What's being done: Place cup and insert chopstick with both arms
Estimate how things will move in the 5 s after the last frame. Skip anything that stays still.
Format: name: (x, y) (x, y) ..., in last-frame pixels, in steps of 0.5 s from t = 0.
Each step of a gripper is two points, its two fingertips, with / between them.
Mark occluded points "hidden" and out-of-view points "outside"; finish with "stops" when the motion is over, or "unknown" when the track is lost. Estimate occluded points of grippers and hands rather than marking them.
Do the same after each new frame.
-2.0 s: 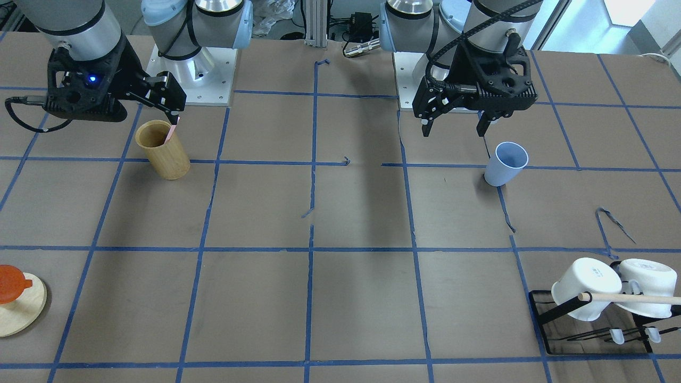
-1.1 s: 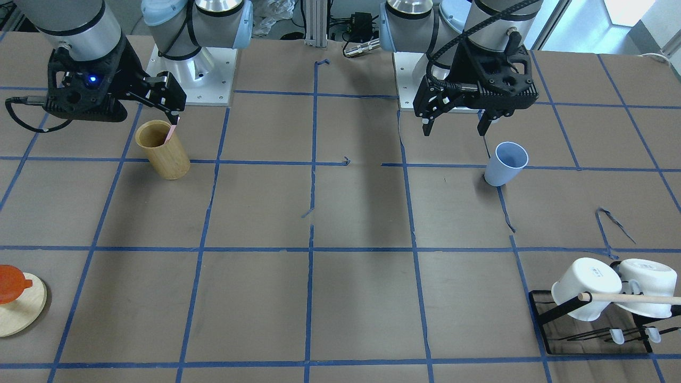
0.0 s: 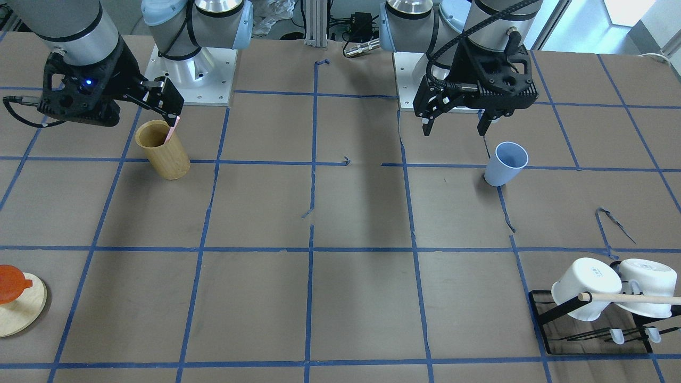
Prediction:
tan wooden cup: (163, 150) (163, 150) (163, 150) (163, 150) (163, 150) (163, 150) (163, 150) (163, 150) (163, 150) (163, 150) (151, 167)
robot's left gripper: (477, 133)/(427, 133) (477, 133)/(427, 133) (477, 133)/(427, 133) (476, 133)/(426, 134) (476, 132)/(426, 133) (476, 132)/(427, 132) (476, 133)/(426, 133) (477, 133)/(427, 134) (478, 131)/(428, 132) (476, 129)/(427, 130) (493, 142)/(446, 140)
robot's right gripper: (171, 122)/(120, 115) (147, 123)/(99, 111) (136, 120)/(92, 105) (154, 128)/(118, 107) (176, 140)/(147, 116) (182, 144)/(157, 122) (183, 141)/(162, 121) (188, 133)/(169, 114) (189, 129)/(173, 113) (188, 126)/(176, 114) (183, 120)/(180, 117)

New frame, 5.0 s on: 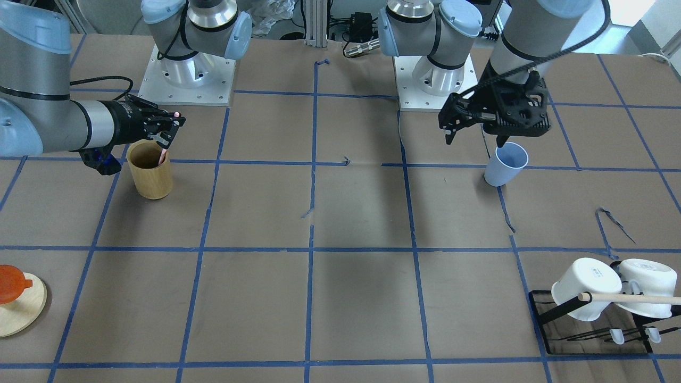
light blue cup: (505, 164) (505, 164) (505, 164) (507, 164) (508, 165) (469, 174) (412, 187) (361, 220) (322, 253) (317, 260) (320, 260)
pink chopstick: (164, 152) (160, 144) (156, 136) (156, 116) (157, 91) (174, 85) (197, 87) (218, 84) (234, 81) (238, 90) (236, 95)
robot's left gripper: (495, 143)/(449, 141) (513, 152)/(474, 151) (509, 155)/(473, 155) (510, 156)/(481, 156) (500, 157)/(497, 157) (488, 164)/(486, 164) (411, 174)/(409, 174) (335, 212)/(333, 212) (306, 246)/(304, 246) (307, 250)/(300, 253) (318, 252)/(284, 263)
robot's right gripper: (183, 120)/(180, 117) (170, 112)/(167, 109) (172, 104)/(170, 100) (168, 85)/(166, 81) (165, 52)/(163, 48) (186, 51)/(185, 47) (207, 54)/(206, 49) (218, 41)/(217, 37) (240, 40)/(239, 36) (241, 50)/(241, 45) (240, 57)/(240, 52)

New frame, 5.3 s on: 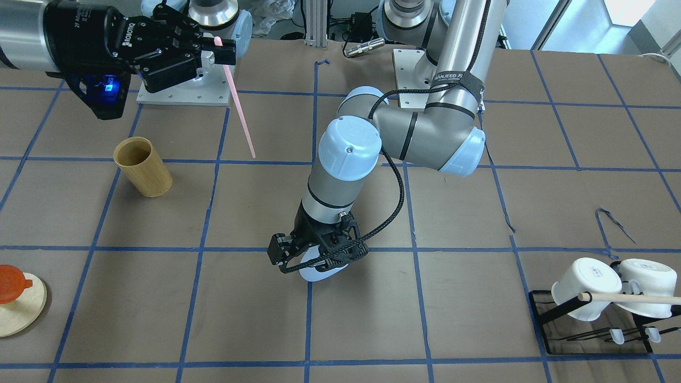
light blue cup: (321, 261) (312, 261) (305, 261) stops
pink chopstick: (235, 98) (234, 98) (232, 101) (228, 107) (224, 114) (253, 139) (283, 164) (296, 187) (300, 209) (304, 231) (306, 237)
robot's left gripper: (319, 255)/(282, 267) (313, 260)/(278, 271) (296, 260)/(260, 270) (295, 258)/(256, 268) (314, 240)/(270, 250) (386, 190)/(339, 192) (436, 153)/(389, 146) (443, 146)/(395, 139) (454, 139)/(406, 134) stops
robot's right gripper: (238, 57)/(238, 52) (236, 56)/(236, 52) (233, 57)/(233, 52) (225, 58)/(226, 54) (225, 72)/(226, 67) (264, 99)/(265, 94) (294, 132)/(294, 126) (310, 149)/(310, 144) (309, 187)/(309, 181) (309, 206)/(309, 201) (310, 210)/(310, 204)

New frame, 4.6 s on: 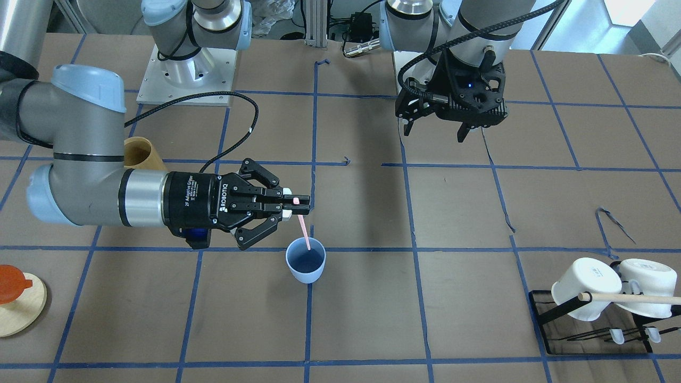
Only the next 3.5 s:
pink chopstick: (305, 235) (306, 237) (301, 243) (292, 251) (285, 257) stops
robot's right gripper: (309, 208)/(309, 202) (310, 210)/(310, 205) (308, 222)/(308, 199) (291, 233)/(289, 182) (242, 207)/(237, 163) (183, 148)/(153, 119) (166, 120)/(120, 101) (190, 138)/(141, 125)

